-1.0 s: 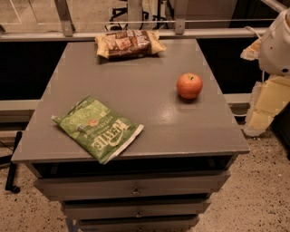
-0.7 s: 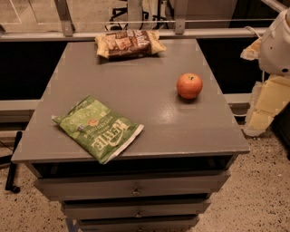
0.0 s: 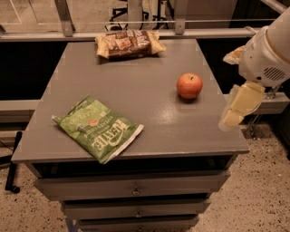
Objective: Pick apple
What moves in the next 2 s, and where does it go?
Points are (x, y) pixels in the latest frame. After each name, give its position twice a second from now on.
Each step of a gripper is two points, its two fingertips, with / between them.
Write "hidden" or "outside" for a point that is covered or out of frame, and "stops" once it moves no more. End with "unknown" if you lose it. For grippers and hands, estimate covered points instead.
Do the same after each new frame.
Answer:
robot gripper: (224, 127)/(225, 59) (202, 115)/(212, 58) (187, 105)/(203, 59) (182, 100)/(199, 64) (179, 95)/(189, 72)

